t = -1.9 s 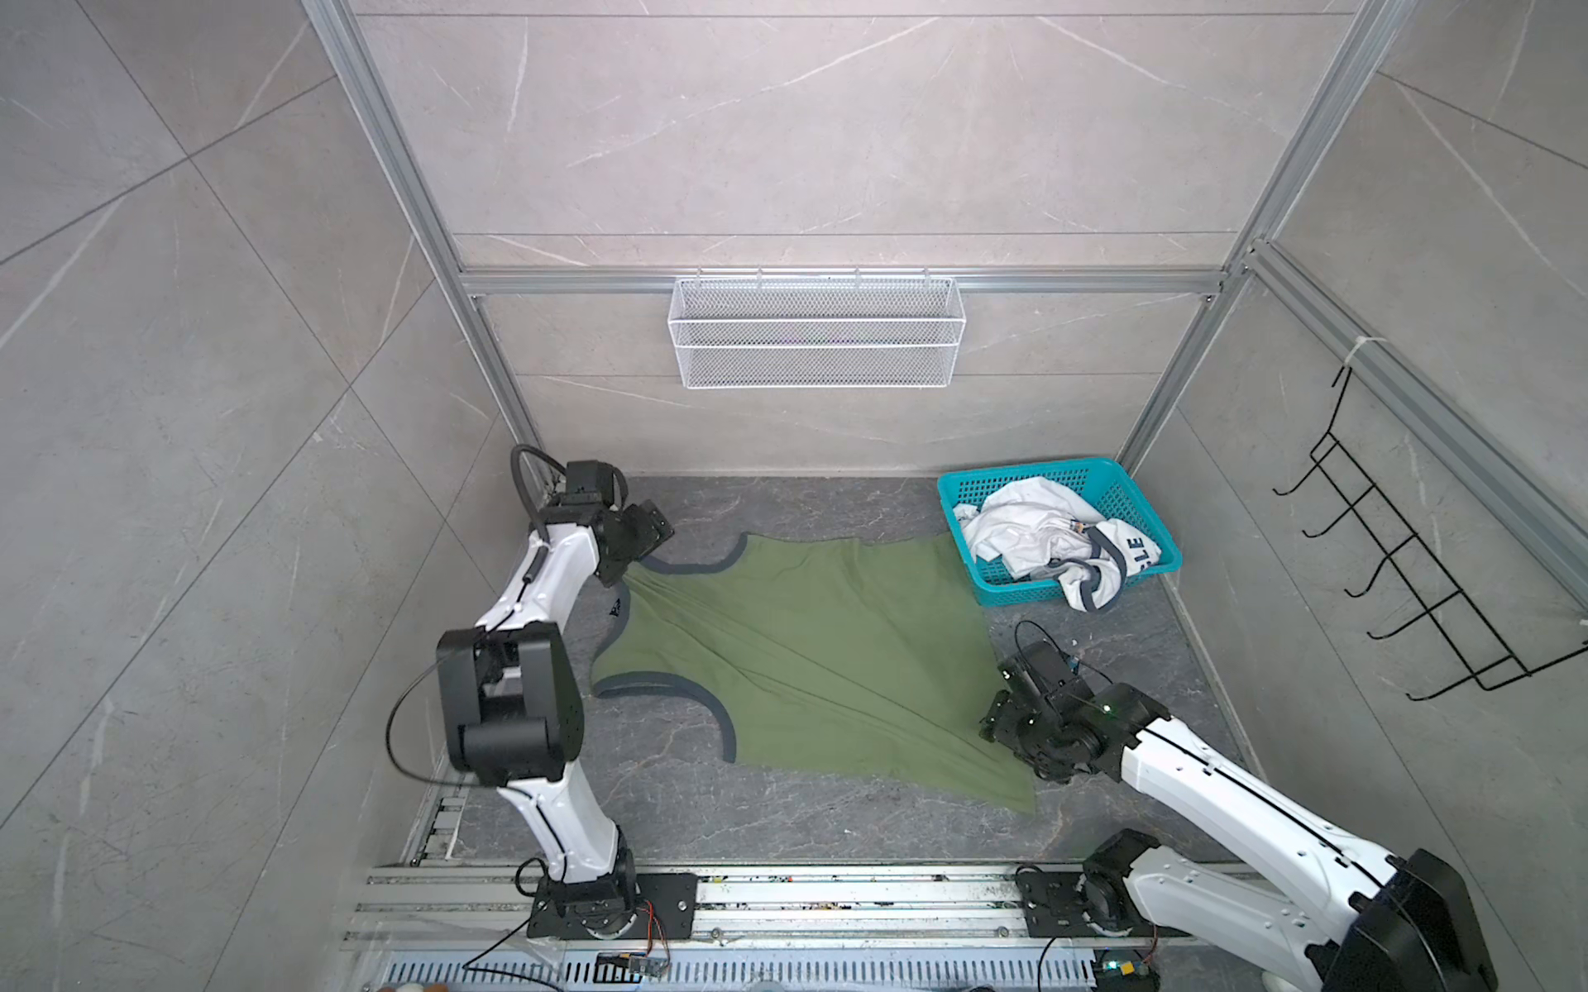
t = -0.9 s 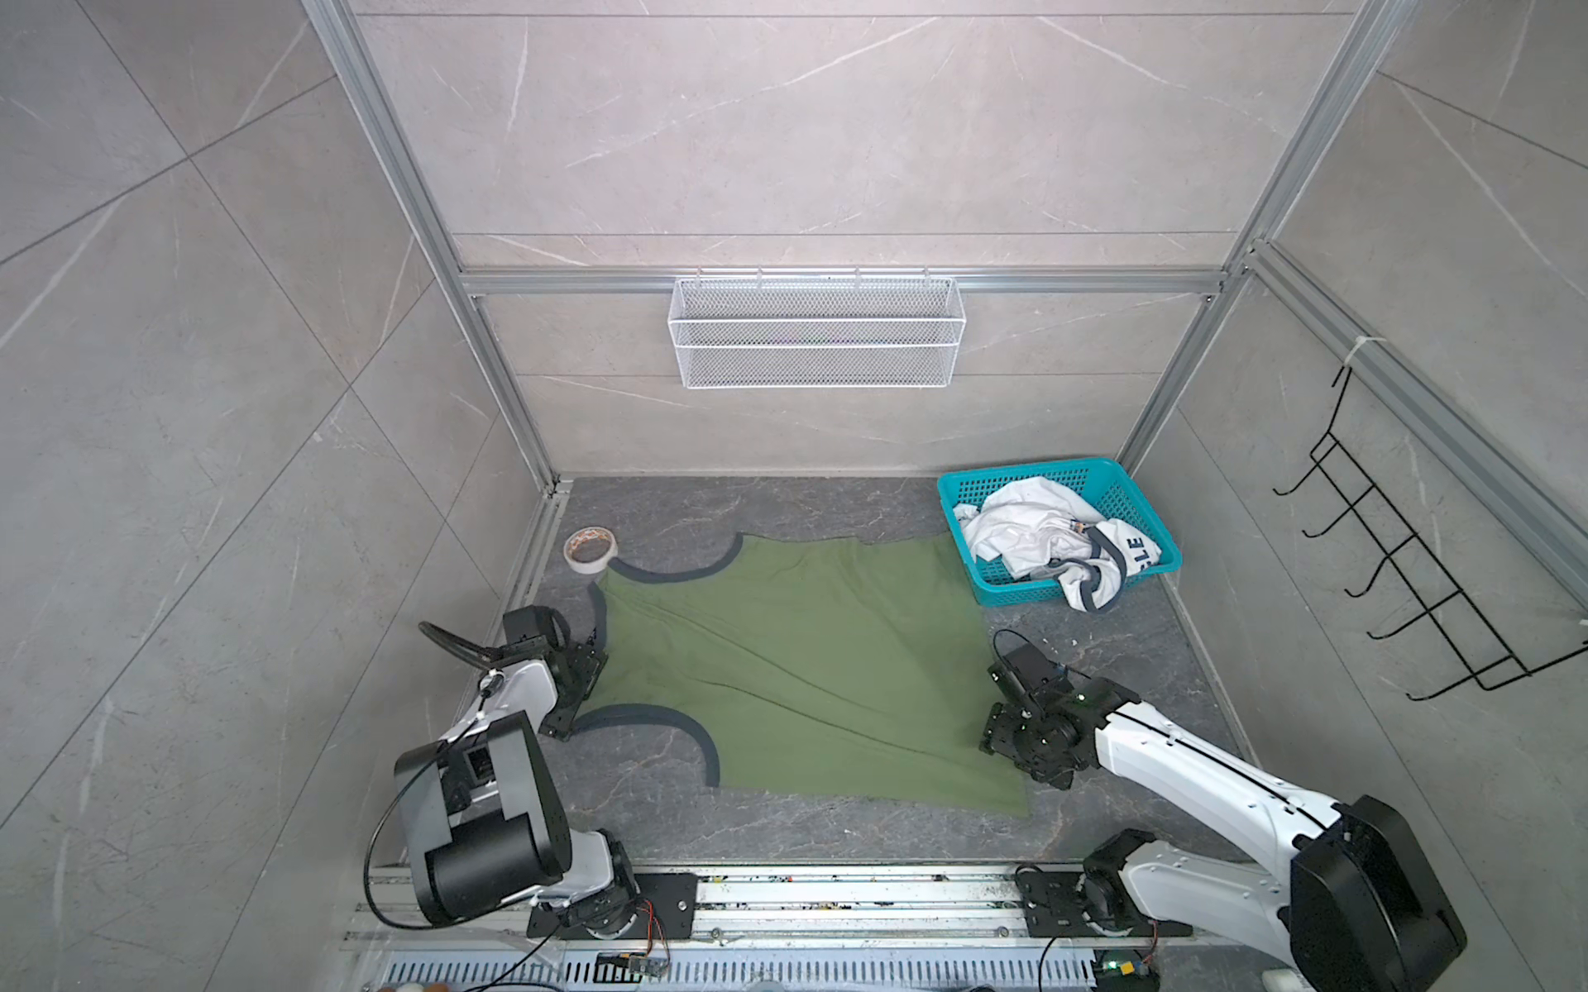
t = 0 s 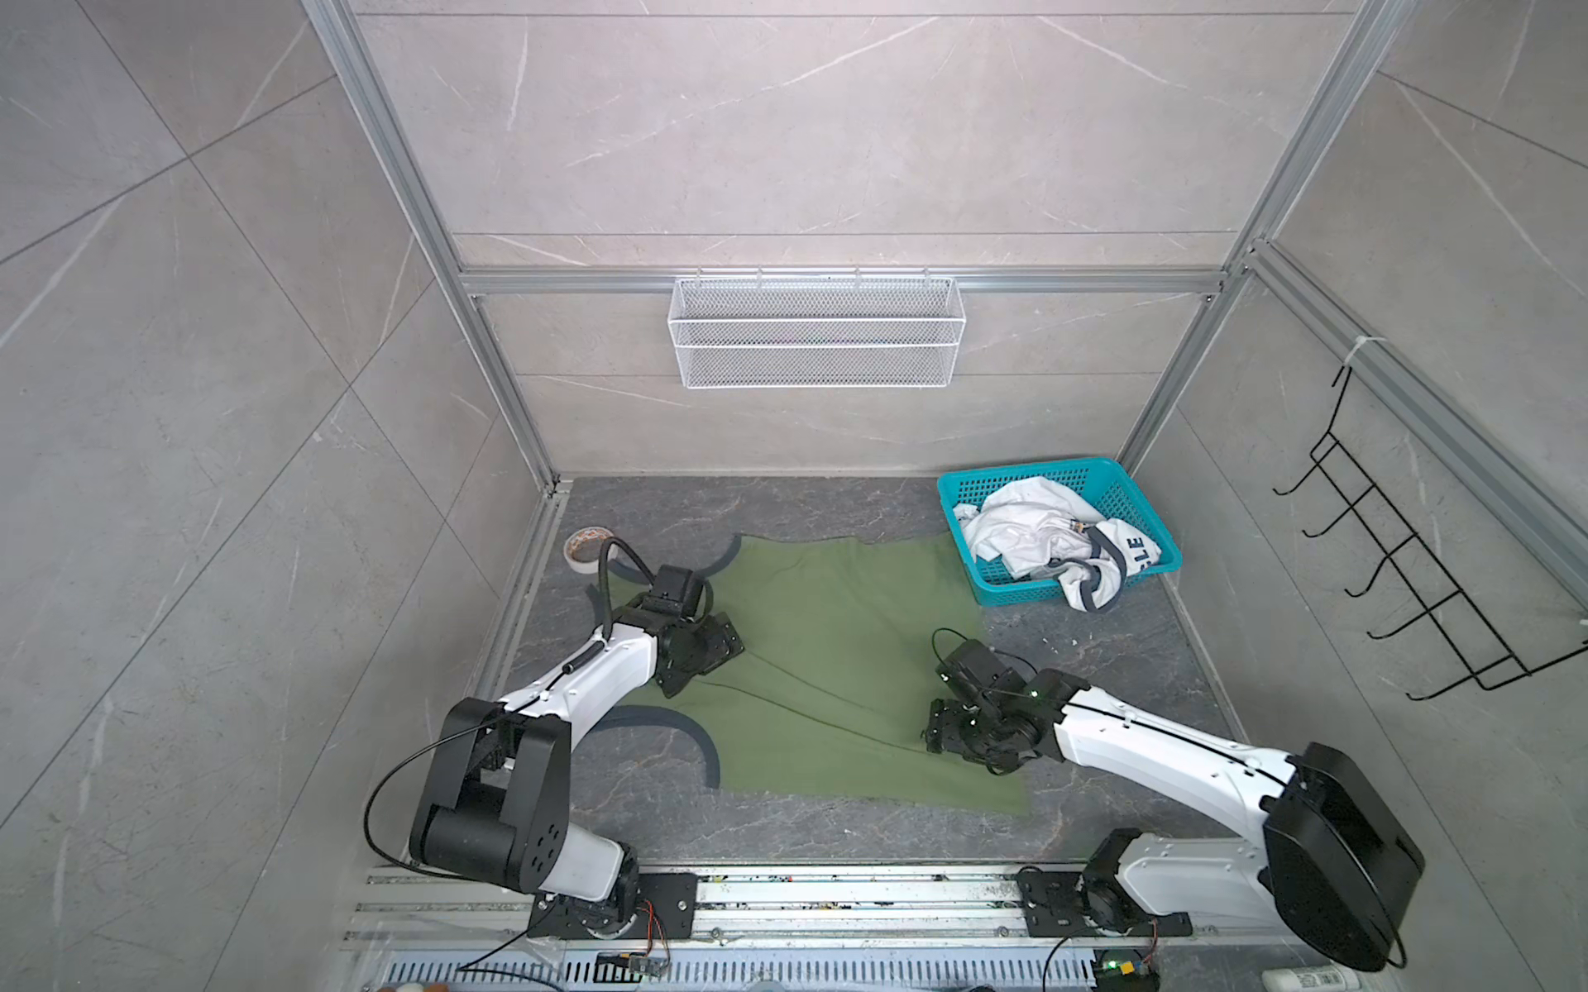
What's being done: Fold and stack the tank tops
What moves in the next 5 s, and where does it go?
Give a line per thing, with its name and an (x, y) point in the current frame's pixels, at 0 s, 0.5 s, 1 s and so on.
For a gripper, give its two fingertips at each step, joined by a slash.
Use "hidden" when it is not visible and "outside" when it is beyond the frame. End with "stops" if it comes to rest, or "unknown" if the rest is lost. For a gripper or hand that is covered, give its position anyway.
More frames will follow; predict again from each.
green tank top: (806, 670) (801, 680) (789, 695) stops
robot's left gripper: (692, 671)/(736, 643) (665, 730)/(707, 696) (647, 701)/(693, 666) (671, 561)/(712, 540) (688, 556)/(718, 543) (697, 559)/(718, 549) (700, 559)/(704, 557) (683, 563)/(685, 561) (685, 561)/(687, 560) (688, 563)/(690, 562) (699, 552)/(701, 551)
robot's right gripper: (928, 738)/(974, 749) (929, 760)/(975, 772) (920, 742)/(969, 751) (906, 590)/(949, 597) (900, 567)/(940, 571) (898, 558)/(937, 561) (895, 544)/(933, 547) (878, 530)/(912, 532) (875, 536)/(906, 538) (890, 542)/(898, 542) (922, 526)/(926, 526)

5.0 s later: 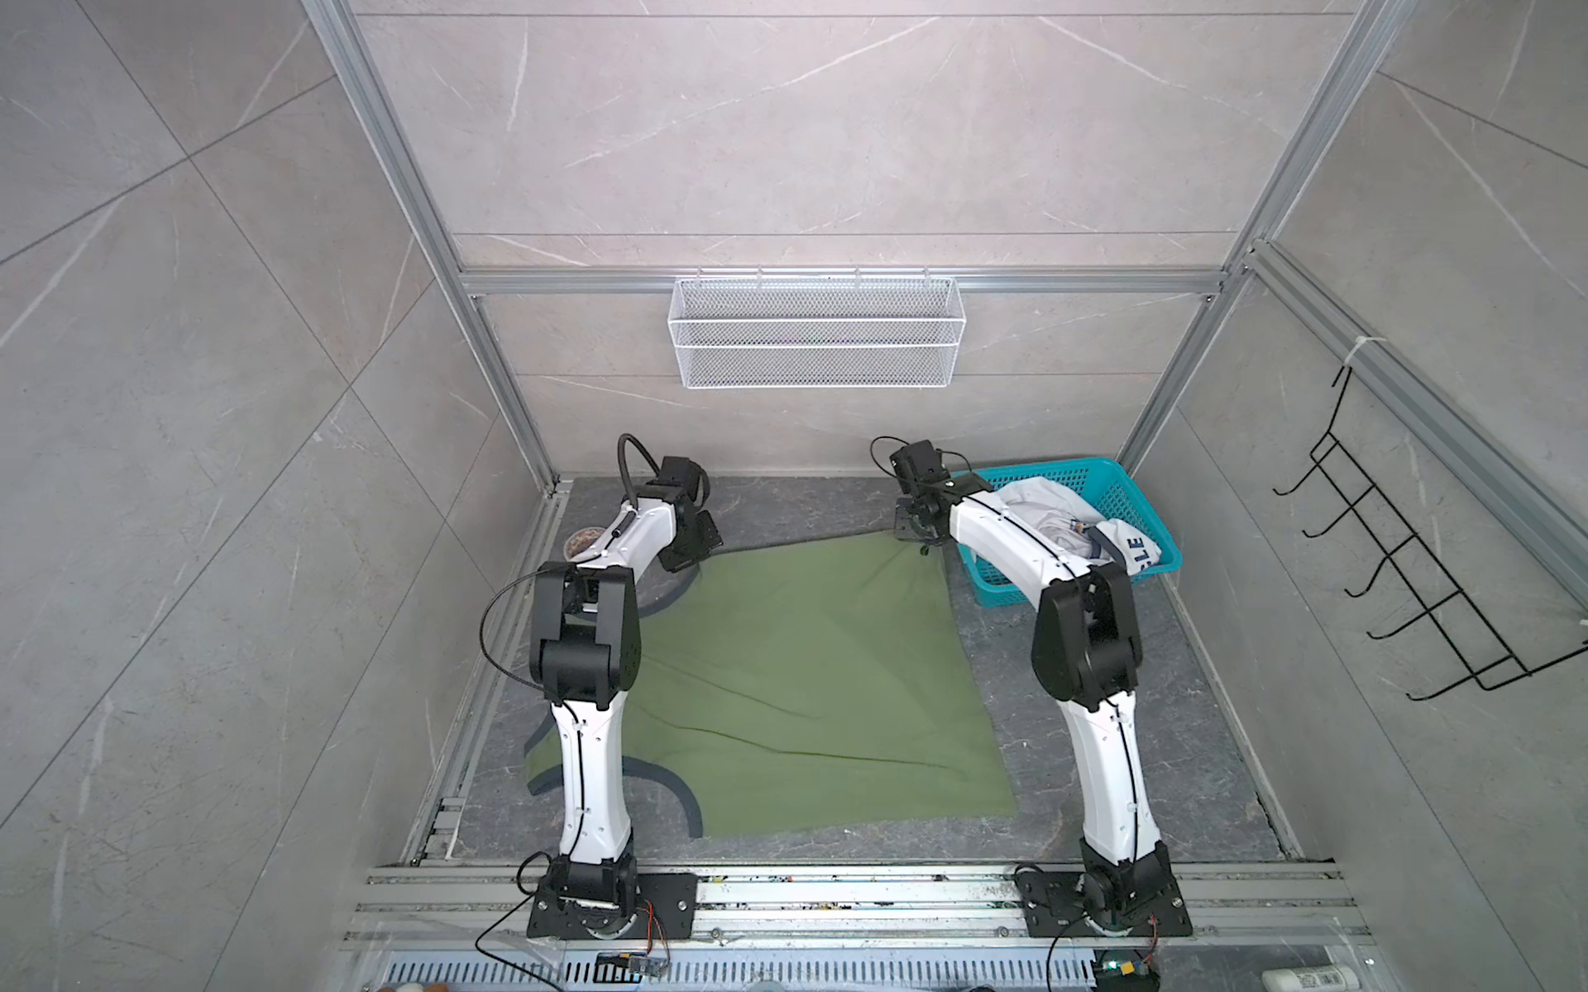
green tank top: (789, 692) (789, 700) (789, 714) stops
robot's left gripper: (699, 552)/(701, 551) (701, 569)/(703, 568) (704, 616)/(707, 615) (708, 645)/(711, 644) (700, 665)/(710, 661) (683, 658)/(709, 647) (695, 674)/(717, 665) (703, 680)/(707, 678) (702, 682)/(703, 681) (692, 679)/(692, 678) (682, 699)/(711, 685)
robot's right gripper: (922, 526)/(926, 526) (933, 551)/(936, 552) (944, 581)/(948, 582) (957, 614)/(962, 616) (954, 640)/(973, 647) (955, 638)/(983, 647) (952, 655)/(980, 666) (952, 655)/(977, 664) (952, 655)/(965, 659) (966, 662)/(977, 665) (965, 659)/(1000, 669)

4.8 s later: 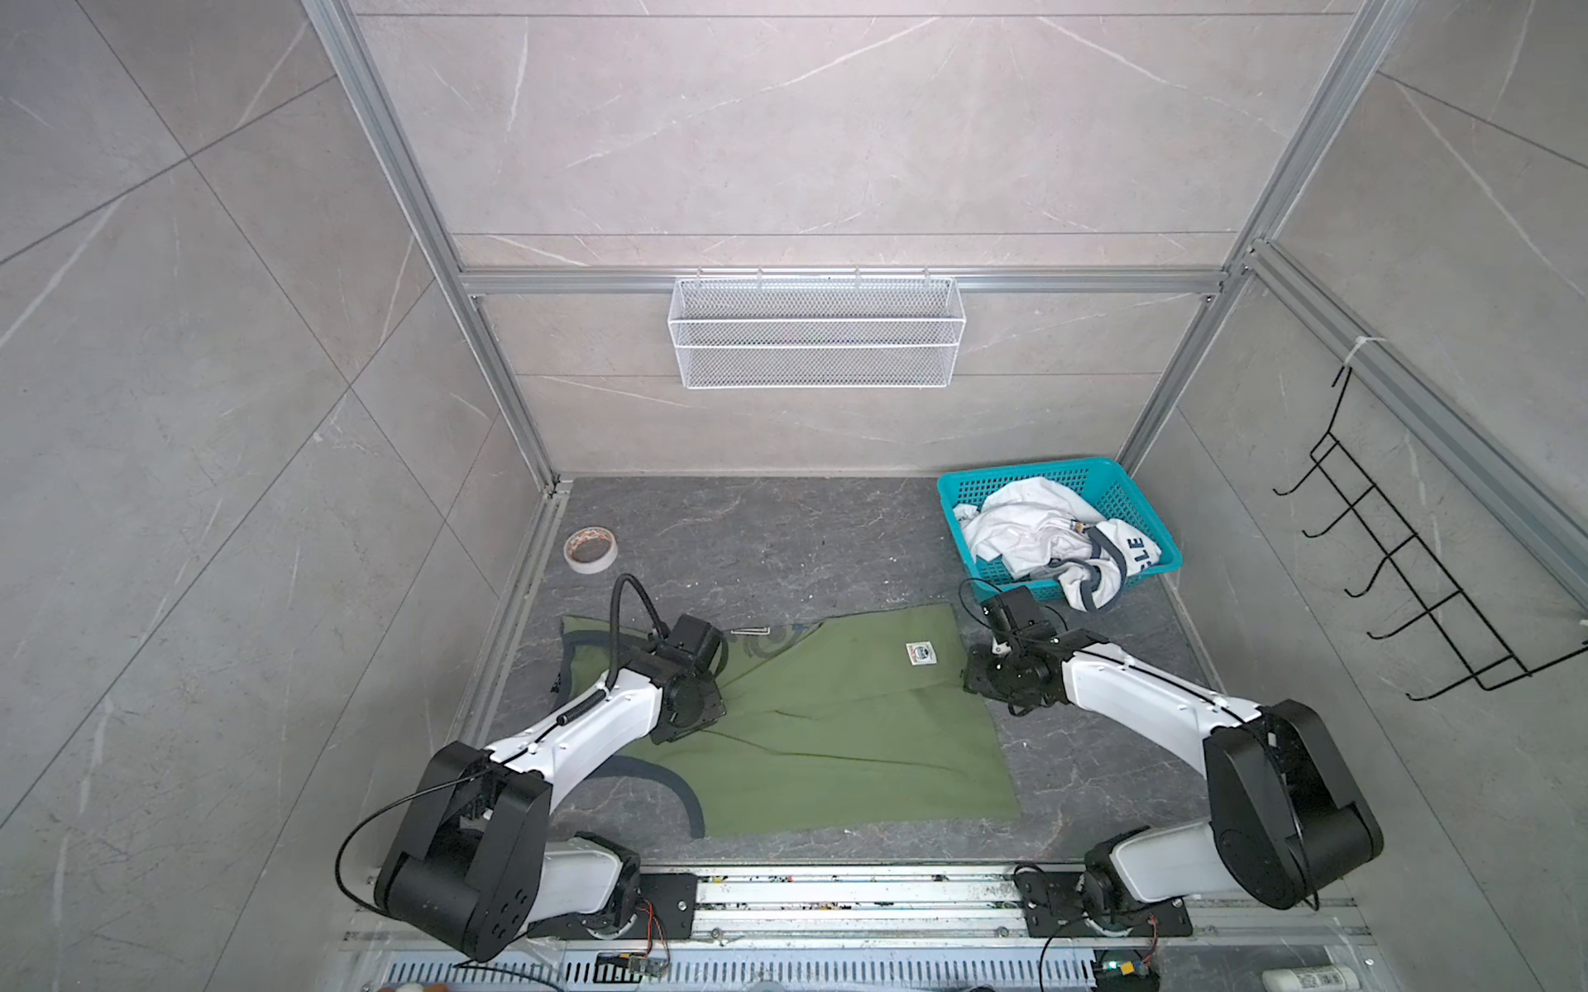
robot's left gripper: (689, 715)/(703, 708) (697, 663)/(728, 649) (707, 697)/(740, 684) (708, 681)/(750, 663) (584, 647)/(617, 611) (570, 636)/(594, 608) (575, 629)/(587, 615) (573, 610)/(573, 610) (562, 651)/(563, 650) stops
robot's right gripper: (965, 677)/(996, 685) (929, 639)/(962, 646) (932, 663)/(963, 675) (975, 675)/(1006, 691) (960, 663)/(992, 675) (938, 662)/(970, 671) (936, 664)/(968, 673) (936, 663)/(969, 672) (915, 622)/(947, 632) stops

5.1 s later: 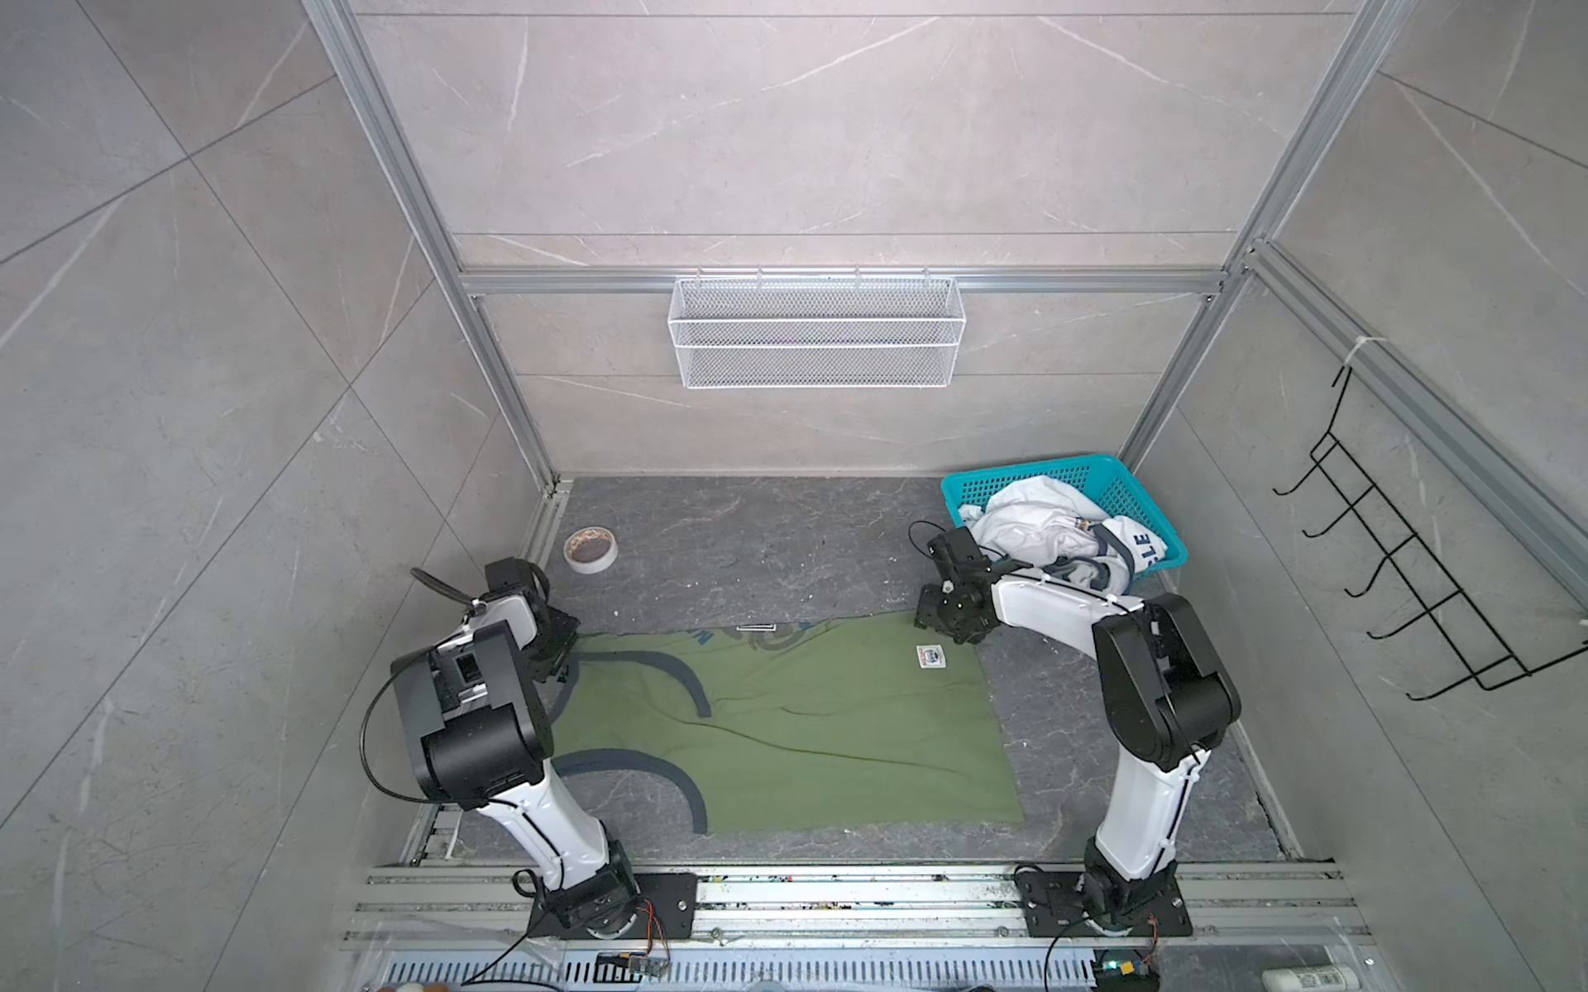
green tank top: (791, 727) (791, 727) (791, 727) (793, 696) stops
robot's left gripper: (555, 660)/(564, 646) (544, 628)/(573, 582) (695, 649)/(732, 626) (698, 629)/(733, 606) (709, 588)/(748, 565) (701, 652)/(751, 634) (679, 773)/(719, 752) (691, 777)/(717, 762) (702, 766)/(717, 757) stops
robot's right gripper: (920, 618)/(952, 627) (899, 608)/(939, 613) (902, 658)/(942, 665) (909, 645)/(948, 655) (915, 627)/(953, 635) (948, 677)/(991, 683) (986, 762)/(1033, 778) (998, 780)/(1041, 802) (992, 775)/(1025, 799) (993, 761)/(1002, 768) (1010, 772)/(1010, 773)

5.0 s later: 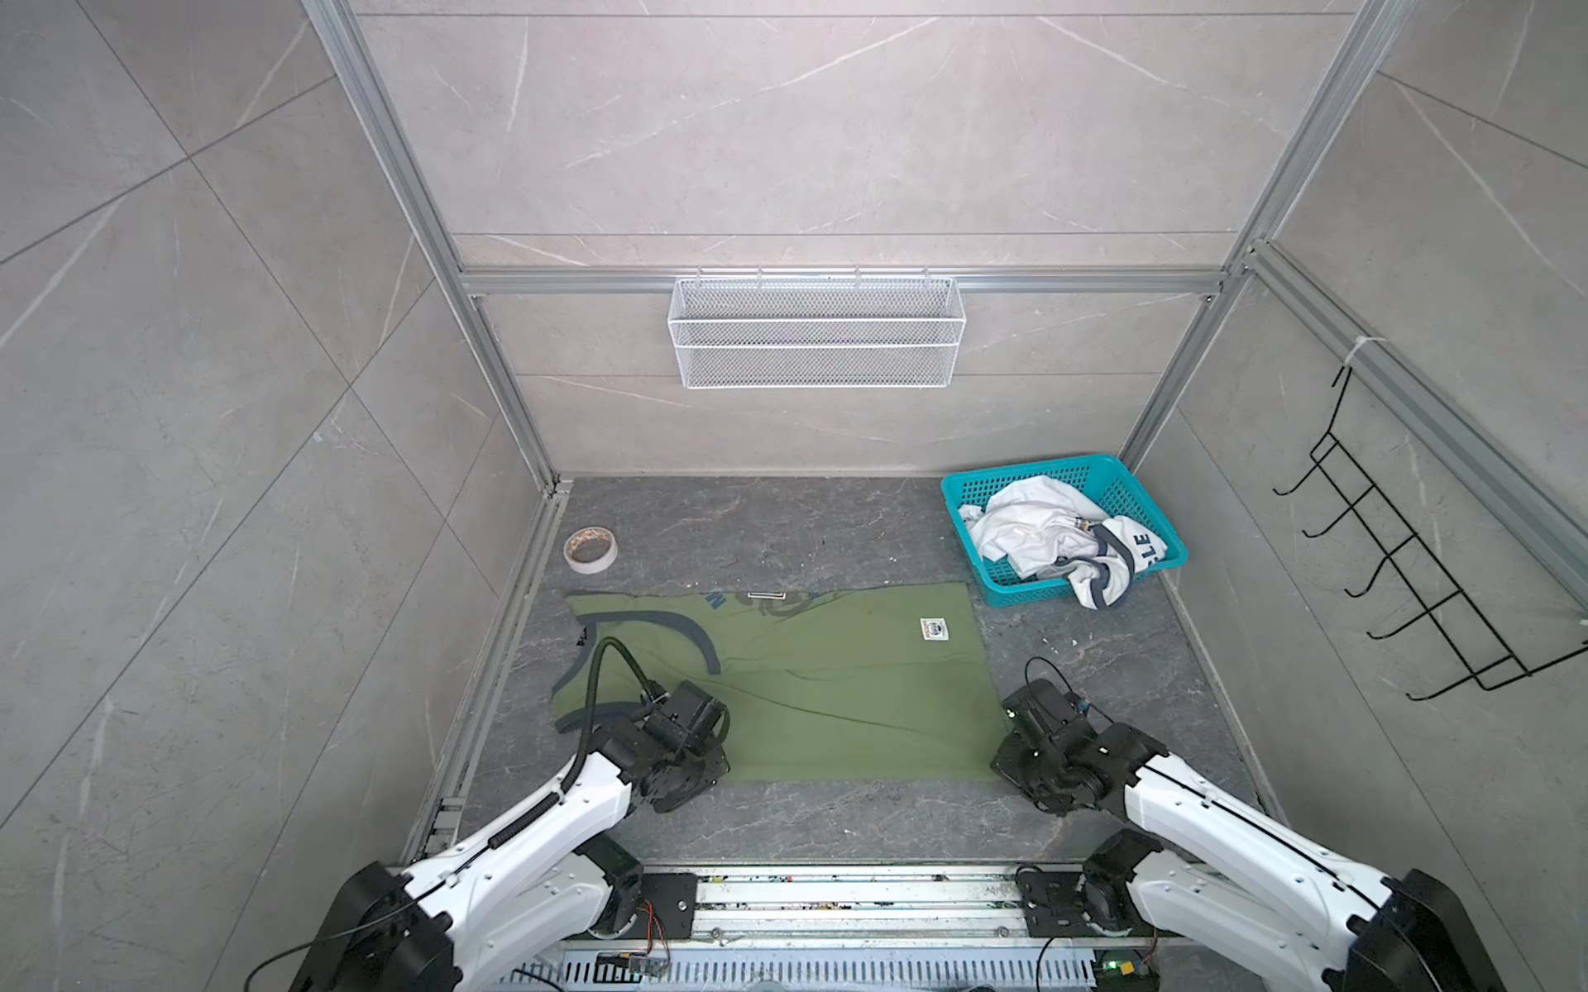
green tank top: (794, 684) (795, 671) (797, 657) (789, 652) (787, 650) (787, 650) (781, 648) (774, 645) (769, 645) stops
robot's left gripper: (706, 768)/(708, 766) (703, 753)/(705, 751) (715, 648)/(717, 647) (715, 618)/(717, 617) (701, 616)/(732, 600) (716, 649)/(748, 635) (719, 666)/(746, 654) (705, 661)/(731, 647) stops
robot's right gripper: (1010, 772)/(1010, 773) (1015, 743)/(1016, 744) (994, 659)/(995, 659) (978, 626)/(982, 628) (960, 602)/(990, 613) (956, 627)/(984, 634) (950, 619)/(977, 625) (937, 616)/(959, 621) (942, 622)/(948, 623) (954, 605)/(954, 605) (953, 600)/(959, 601)

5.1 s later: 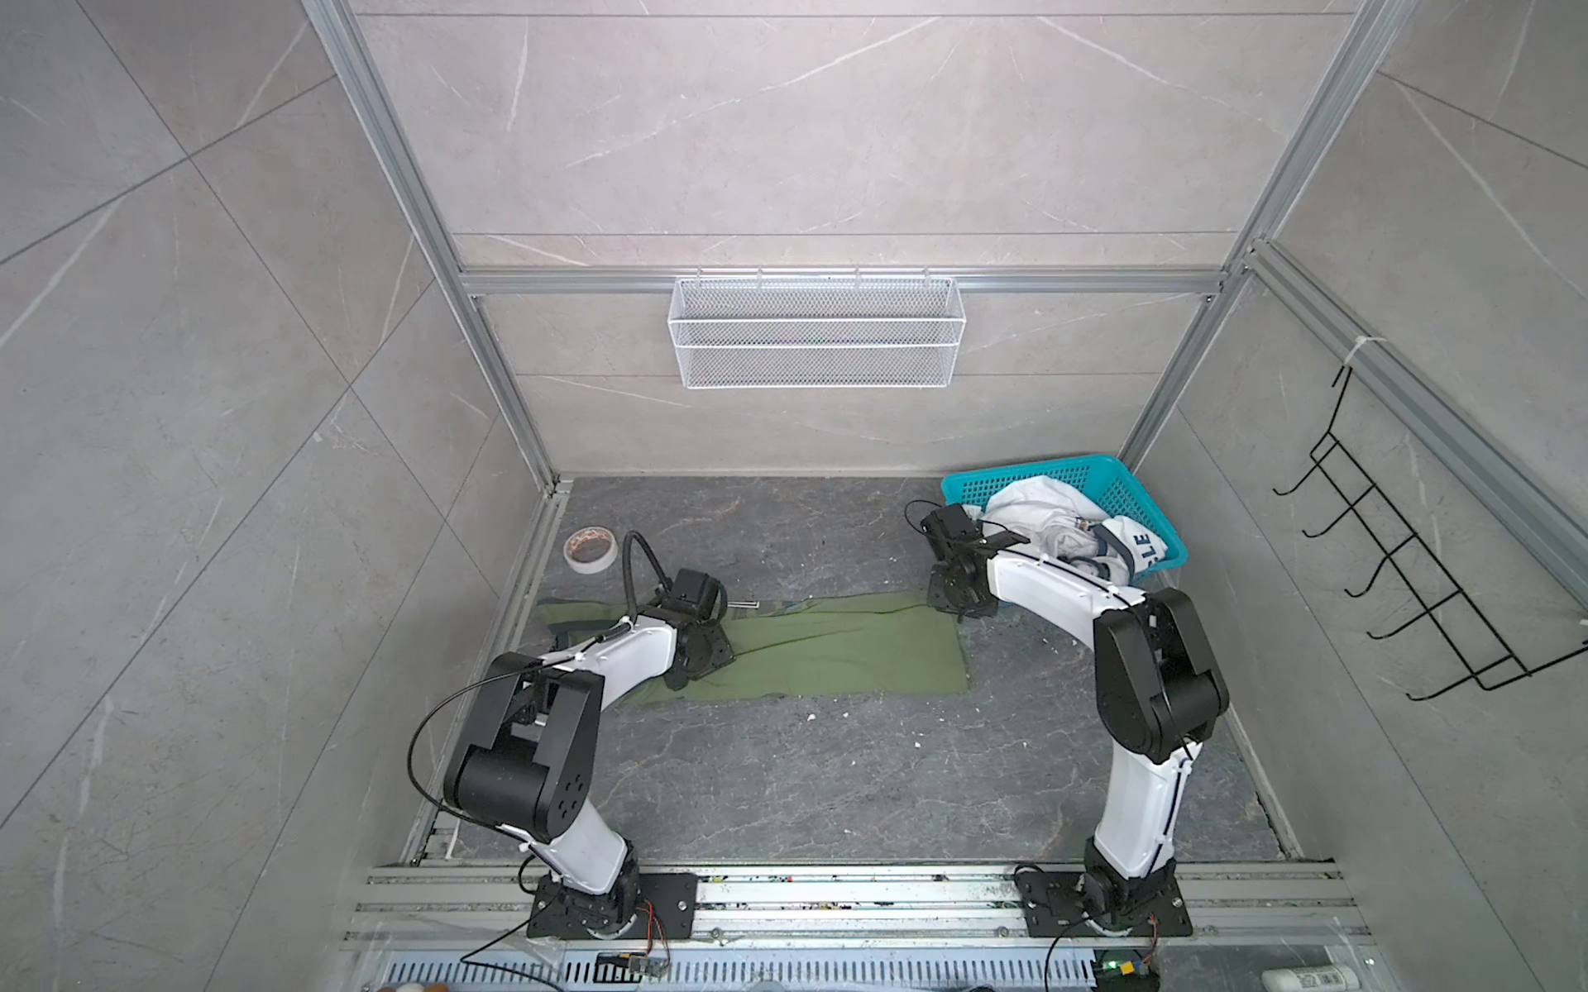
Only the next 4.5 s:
green tank top: (759, 647) (757, 650) (757, 650) (757, 647) (757, 649) (796, 662) (813, 670) stops
robot's left gripper: (690, 666)/(721, 651) (690, 634)/(726, 617) (693, 642)/(724, 627) (682, 631)/(723, 612) (722, 634)/(764, 619) (775, 668)/(819, 659) (662, 681)/(706, 653) (580, 743)/(606, 708) (602, 720)/(615, 703) (600, 696)/(600, 696)
robot's right gripper: (951, 600)/(966, 603) (931, 630)/(963, 635) (927, 681)/(959, 688) (942, 672)/(975, 682) (882, 645)/(920, 651) (929, 669)/(967, 682) (970, 687)/(1010, 705) stops

